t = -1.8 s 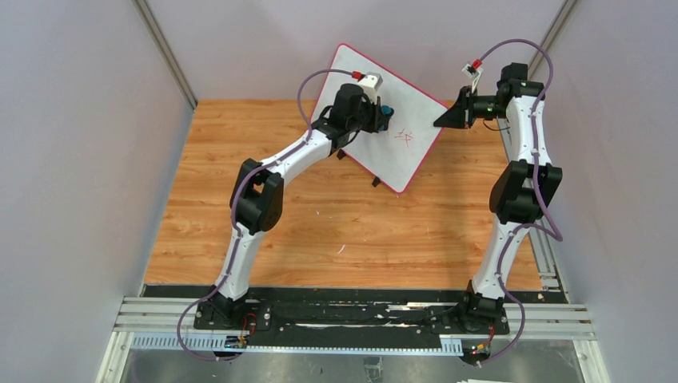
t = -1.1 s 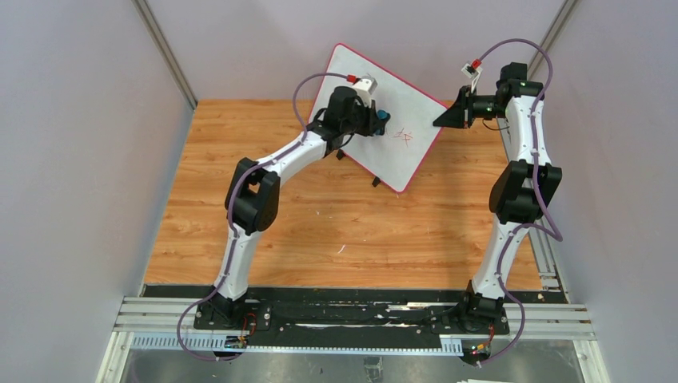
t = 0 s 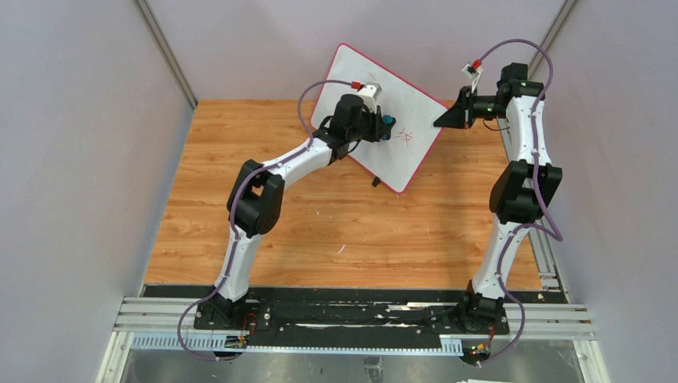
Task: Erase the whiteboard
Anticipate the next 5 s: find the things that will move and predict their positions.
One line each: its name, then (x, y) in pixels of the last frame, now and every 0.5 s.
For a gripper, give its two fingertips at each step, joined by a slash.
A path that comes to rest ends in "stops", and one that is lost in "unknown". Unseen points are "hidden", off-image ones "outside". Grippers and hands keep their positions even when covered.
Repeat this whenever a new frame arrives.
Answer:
blue and black eraser: (387, 127) (364, 125) (351, 125) (379, 132) (384, 135) (371, 129) (388, 130) (406, 141) (388, 137) (384, 134) (400, 142)
left gripper: (386, 133)/(388, 121) (364, 132)/(366, 119) (351, 131)/(353, 119) (378, 138)/(380, 125) (383, 141)/(385, 128) (369, 136)/(372, 123) (386, 136)/(389, 124) (404, 147)/(408, 134) (387, 143)/(389, 130) (383, 140)/(385, 128) (398, 148)/(401, 135)

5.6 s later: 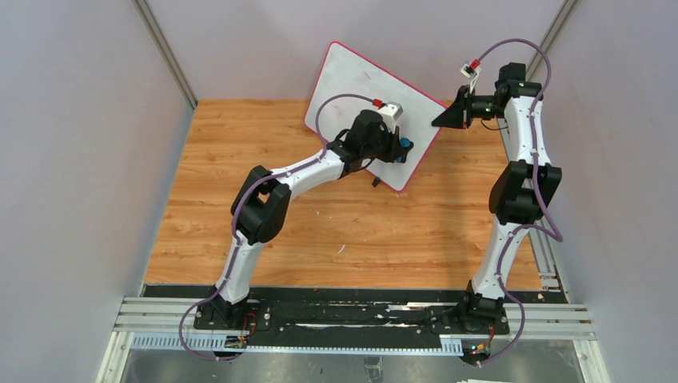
blue and black eraser: (404, 149) (377, 147) (350, 147) (325, 150) (314, 164) (306, 177) (310, 191) (315, 201) stops
left gripper: (402, 156)/(405, 143) (376, 154)/(378, 141) (349, 154)/(351, 141) (325, 157)/(327, 144) (314, 171)/(317, 158) (304, 183)/(309, 171) (307, 195)/(314, 186) (312, 203)/(321, 196) (313, 205)/(323, 200) (310, 204)/(320, 198) (307, 201)/(315, 192)

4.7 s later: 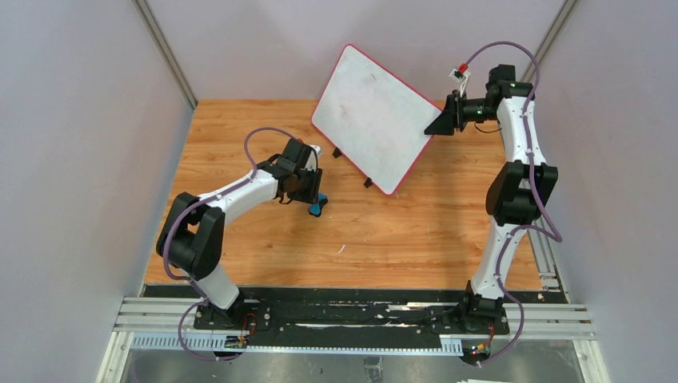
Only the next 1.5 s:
left gripper: (309, 203)/(319, 196) (305, 200)/(313, 189) (300, 202)/(306, 190) (296, 203)/(302, 190)
right gripper: (424, 131)/(426, 134) (447, 134)/(449, 138) (458, 165)/(461, 173) (468, 193)/(472, 205)

